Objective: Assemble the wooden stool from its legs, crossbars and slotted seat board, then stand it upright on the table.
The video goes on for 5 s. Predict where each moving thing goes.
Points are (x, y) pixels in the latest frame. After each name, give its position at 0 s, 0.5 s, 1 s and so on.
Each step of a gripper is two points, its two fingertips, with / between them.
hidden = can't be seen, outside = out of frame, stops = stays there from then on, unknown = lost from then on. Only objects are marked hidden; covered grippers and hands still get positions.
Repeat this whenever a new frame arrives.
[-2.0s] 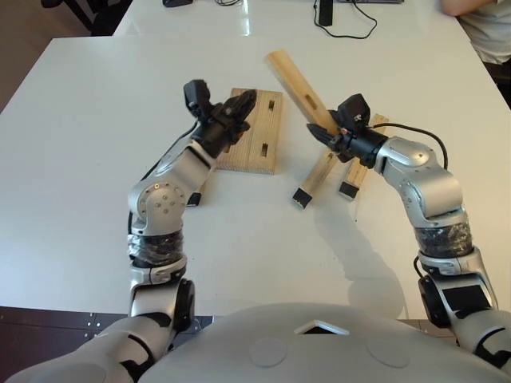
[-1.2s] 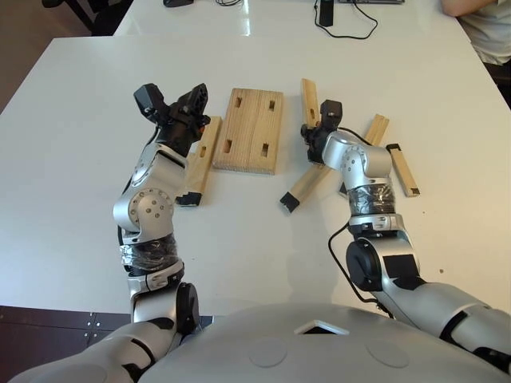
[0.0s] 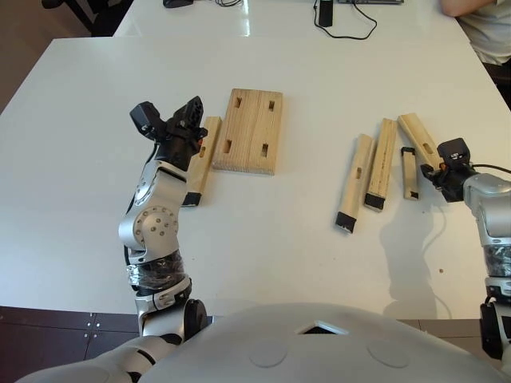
wooden leg with black tip: (430, 152) (410, 157) (393, 161) stops
wooden leg with black tip: (382, 164) (367, 167) (356, 169) (361, 168) (365, 167) (366, 166) (366, 167) (366, 167) (366, 167) (364, 167) (342, 145)
short wooden crossbar: (410, 173) (389, 174) (373, 175) (379, 174) (383, 172) stops
left gripper: (194, 99)/(199, 97) (192, 102)/(197, 99) (190, 105)/(195, 101) (189, 105)/(193, 102) (188, 104)/(192, 102) (187, 104)/(192, 101) stops
right gripper: (422, 168)/(442, 161) (398, 160)/(424, 150) (377, 156)/(406, 144) (366, 167)/(385, 158) (358, 176)/(370, 168) (362, 173)/(378, 163) (360, 175)/(373, 166) (356, 173)/(368, 165) (356, 179)/(379, 166) (355, 181)/(379, 169) (343, 160)/(359, 155)

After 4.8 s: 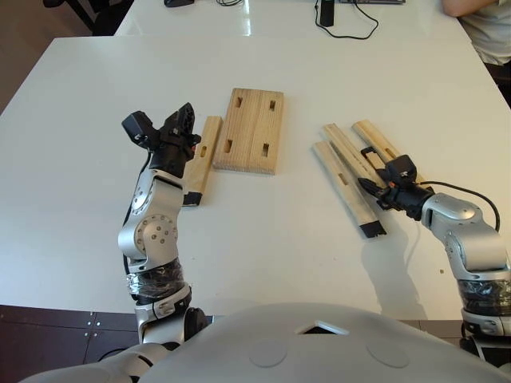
wooden leg with black tip: (359, 166) (318, 114) (238, 124) (251, 101) (265, 78) (258, 82) (250, 85) (178, 114) (150, 152) (140, 165) (137, 164)
left gripper: (184, 105)/(189, 103) (181, 99)/(188, 94) (196, 119)/(204, 116) (218, 95)/(220, 78) (240, 70)/(236, 40) (253, 69)/(250, 43) (251, 74)/(250, 51) (180, 103)/(188, 99) (161, 135)/(168, 137) (134, 136)/(149, 137) (151, 149)/(173, 149)
right gripper: (358, 179)/(377, 170) (322, 132)/(332, 132) (240, 133)/(249, 132) (262, 121)/(273, 119) (284, 109)/(297, 106) (289, 121)/(302, 118) (286, 118)/(301, 116) (286, 120)/(295, 113) (272, 119)/(283, 111) (268, 117)/(282, 109) (274, 113)/(290, 106)

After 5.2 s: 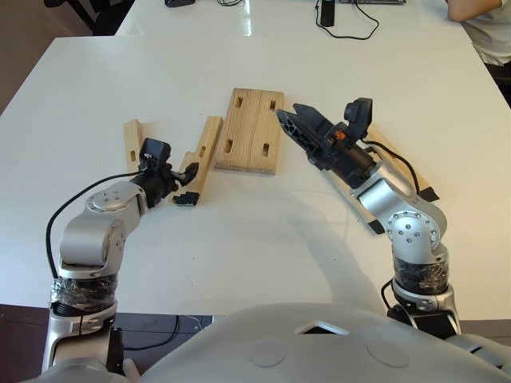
short wooden crossbar: (184, 177) (184, 178) (185, 178) (185, 179) (181, 175) (204, 71) (244, 19) (283, 44) (292, 52) (300, 64) (358, 138)
left gripper: (174, 163)/(197, 164) (178, 168)/(201, 169) (178, 177)/(198, 179) (177, 184)/(195, 187) (173, 181)/(187, 184) (196, 71)/(209, 72) (235, 19)/(248, 23) (270, 50)/(283, 61) (277, 61)/(289, 75) (280, 91)/(291, 108) (213, 128)/(228, 135)
right gripper: (276, 111)/(293, 105) (276, 114)/(294, 109) (278, 123)/(295, 118) (280, 128)/(296, 124) (293, 111)/(312, 107) (322, 41)/(347, 39) (325, 0)/(353, 0) (307, 0)/(335, 0) (307, 0)/(329, 0) (301, 19)/(318, 13) (351, 121)/(358, 110)

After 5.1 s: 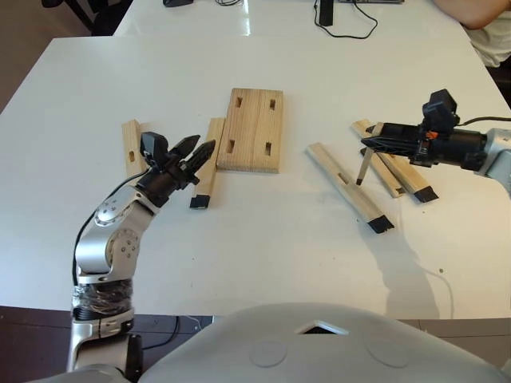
wooden leg with black tip: (350, 188) (343, 187) (337, 185) (335, 184) (334, 190) (334, 190) (339, 182) (336, 180) (337, 181) (339, 181) (341, 178)
short wooden crossbar: (370, 153) (362, 146) (355, 139) (351, 147) (347, 161) (345, 164) (355, 160) (348, 159) (350, 160) (355, 160) (354, 156)
left gripper: (200, 136)/(215, 140) (197, 133)/(212, 136) (194, 130)/(209, 132) (192, 123)/(207, 123) (193, 118)/(207, 118) (195, 119)/(209, 119) (196, 125)/(211, 125) (191, 129)/(206, 127) (192, 124)/(207, 122) (194, 118)/(209, 116) (191, 129)/(206, 126)
right gripper: (361, 141)/(366, 129) (354, 134)/(359, 122) (346, 127)/(352, 115) (343, 137)/(349, 125) (341, 154)/(346, 142) (338, 158)/(342, 145) (344, 173)/(355, 160) (378, 121)/(394, 100) (356, 109)/(373, 90) (319, 113)/(335, 97) (327, 146)/(339, 128)

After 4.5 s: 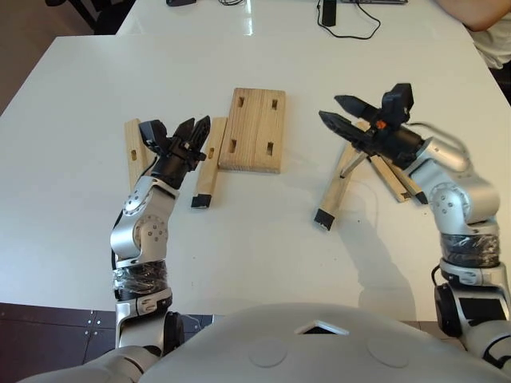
wooden leg with black tip: (339, 181) (341, 178) (342, 175) (343, 173) (343, 173) (342, 152) (337, 99) (333, 46) (320, 27) (275, 63) (259, 72)
short wooden crossbar: (355, 160) (354, 156) (353, 151) (354, 148) (357, 148) (359, 126) (364, 70) (368, 15) (355, 0) (355, 24) (347, 34)
left gripper: (194, 118)/(209, 116) (191, 129)/(206, 126) (188, 139)/(202, 135) (185, 146)/(199, 141) (181, 144)/(195, 139) (180, 119)/(194, 115) (181, 65)/(198, 63) (183, 11)/(201, 10) (225, 0)/(246, 0) (259, 26)/(288, 6) (260, 31)/(290, 13)
right gripper: (319, 113)/(335, 97) (327, 146)/(339, 128) (336, 180)/(343, 159) (341, 192)/(353, 170) (340, 186)/(364, 171) (337, 173)/(362, 167) (333, 122)/(353, 119) (328, 71)/(345, 72) (333, 69)/(352, 60) (314, 126)/(328, 105) (307, 131)/(313, 111)

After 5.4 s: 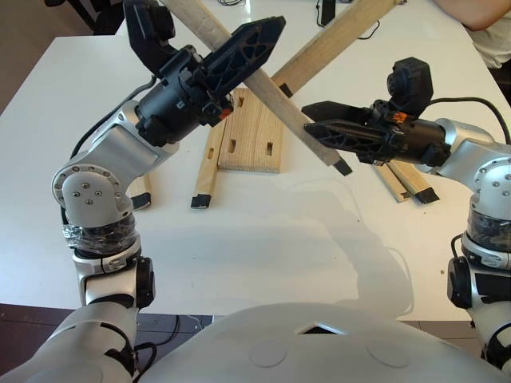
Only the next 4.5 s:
wooden leg with black tip: (252, 74) (169, 83) (180, 98) (212, 124) (224, 105) (227, 106) (230, 107) (232, 117) (233, 133) (233, 139)
short wooden crossbar: (339, 38) (209, 63) (216, 81) (250, 109) (262, 88) (264, 93) (267, 99) (269, 109) (271, 123) (271, 128)
slotted wooden seat board: (254, 130) (254, 130) (255, 130) (256, 128) (256, 128) (255, 125) (253, 122) (253, 127) (255, 137) (255, 141)
left gripper: (255, 30)/(284, 18) (175, 47)/(188, 54) (188, 66)/(200, 75) (223, 93)/(234, 105) (235, 72)/(249, 85) (241, 76)/(253, 92) (247, 81)/(258, 99) (231, 105)/(242, 125) (202, 140)/(214, 163) (148, 151)/(171, 161)
right gripper: (303, 127)/(302, 109) (300, 138)/(310, 123) (287, 126)/(300, 113) (299, 123)/(313, 113) (308, 121)/(323, 113) (303, 121)/(318, 112) (297, 121)/(313, 112) (301, 126)/(318, 118) (312, 136)/(329, 129) (321, 127)/(339, 122)

